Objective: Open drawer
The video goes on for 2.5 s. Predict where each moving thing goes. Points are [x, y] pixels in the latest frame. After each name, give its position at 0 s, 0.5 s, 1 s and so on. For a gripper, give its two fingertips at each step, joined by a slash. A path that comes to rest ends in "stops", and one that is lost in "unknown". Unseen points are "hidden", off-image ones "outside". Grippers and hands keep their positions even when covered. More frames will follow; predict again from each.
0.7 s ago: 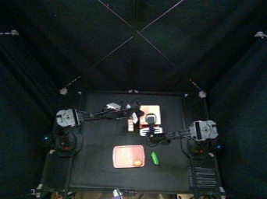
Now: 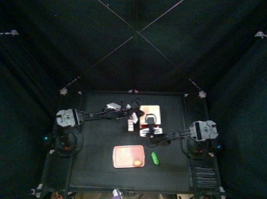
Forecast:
wooden drawer with red front: [150, 124] [150, 127] [150, 129] stops
robot's right gripper: [145, 130]/[151, 130] [146, 136]/[151, 135] [146, 141]/[151, 140] [146, 142]/[151, 141] [145, 143]/[152, 142] [146, 146]/[153, 144]

